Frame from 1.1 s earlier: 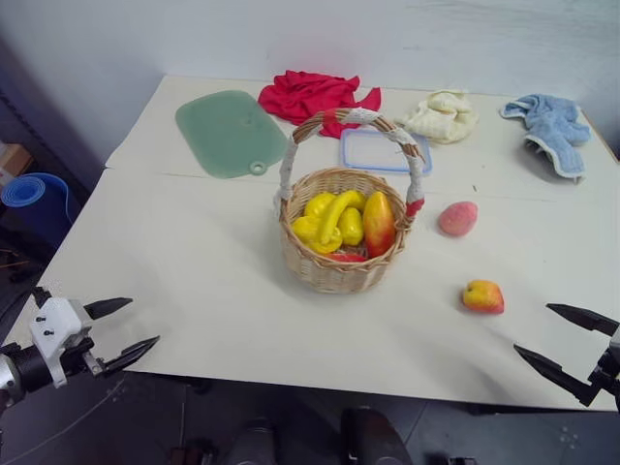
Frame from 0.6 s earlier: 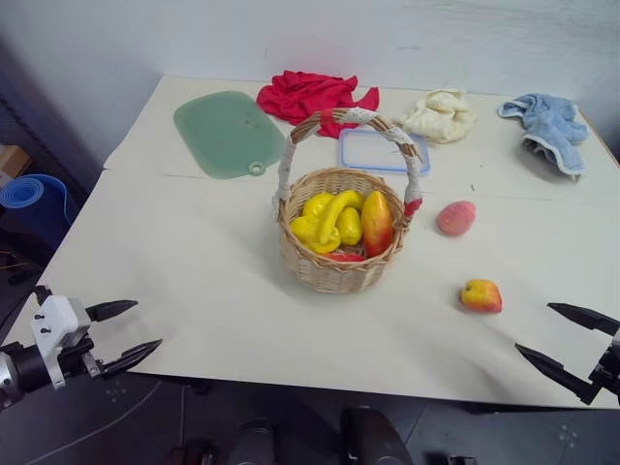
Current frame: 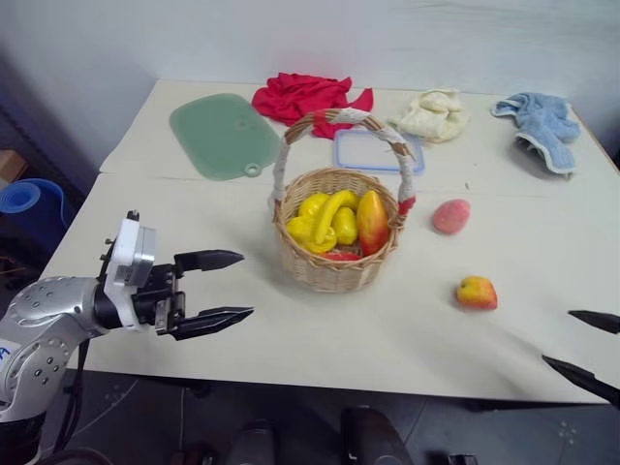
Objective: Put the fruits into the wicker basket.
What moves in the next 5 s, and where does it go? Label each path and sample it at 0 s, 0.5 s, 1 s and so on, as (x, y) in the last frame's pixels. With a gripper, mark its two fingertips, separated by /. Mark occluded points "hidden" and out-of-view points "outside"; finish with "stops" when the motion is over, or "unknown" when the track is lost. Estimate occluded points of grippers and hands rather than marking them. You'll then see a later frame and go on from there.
yellow-red apple: (477, 293) (476, 287) (436, 239) (356, 212) (370, 227) (372, 227) (369, 227) (370, 227) (374, 227) (373, 225) (384, 222)
pink peach: (451, 216) (458, 217) (446, 212) (472, 217) (472, 217) (474, 218) (471, 215) (485, 219) (457, 232) (379, 240) (382, 239)
wicker basket: (339, 216) (344, 216) (332, 213) (353, 212) (363, 212) (371, 211) (368, 210) (368, 210) (372, 210) (373, 209) (385, 207)
left gripper: (244, 257)/(255, 309) (260, 263)/(269, 315) (252, 259)/(263, 308) (241, 240)/(259, 283) (246, 230)/(262, 274) (253, 219)/(269, 264) (263, 208)/(280, 253) (272, 203)/(290, 251) (273, 205)/(289, 252) (264, 216)/(280, 257) (264, 214)/(281, 255)
right gripper: (568, 312)/(542, 357) (474, 263)/(461, 301) (433, 225)/(415, 259) (354, 185)/(330, 216) (495, 242)/(457, 266) (571, 267)/(530, 278) (494, 219)/(470, 226) (480, 205)/(461, 216) (455, 215)/(430, 238) (375, 208)/(347, 243) (387, 191)/(358, 226)

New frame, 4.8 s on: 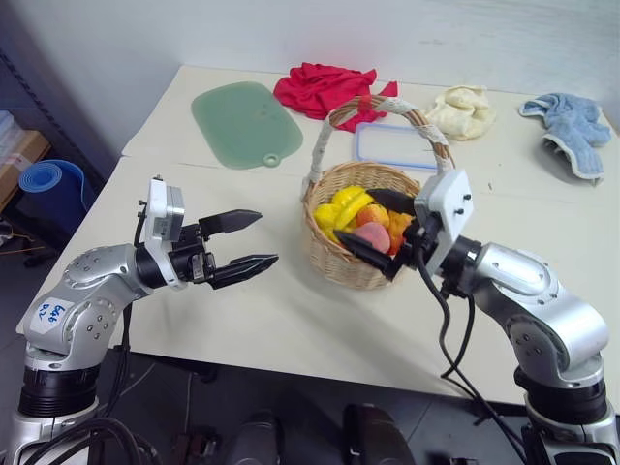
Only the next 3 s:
yellow-red apple: (371, 224) (404, 220) (437, 216) (530, 199) hidden hidden (585, 218)
pink peach: (371, 240) (399, 237) (428, 235) (509, 214) (584, 225) (593, 226) (574, 219)
wicker basket: (371, 208) (406, 204) (440, 200) (526, 180) (582, 230) (591, 241) (579, 234)
left gripper: (263, 215)/(279, 256) (267, 213)/(283, 254) (272, 210)/(287, 252) (277, 206)/(291, 248) (275, 193)/(288, 235) (256, 238)/(269, 274) (234, 281)/(250, 320)
right gripper: (365, 191)/(333, 231) (419, 190)/(396, 218) (473, 189)/(458, 206) (585, 178)/(575, 186) outside outside (477, 310)/(451, 357)

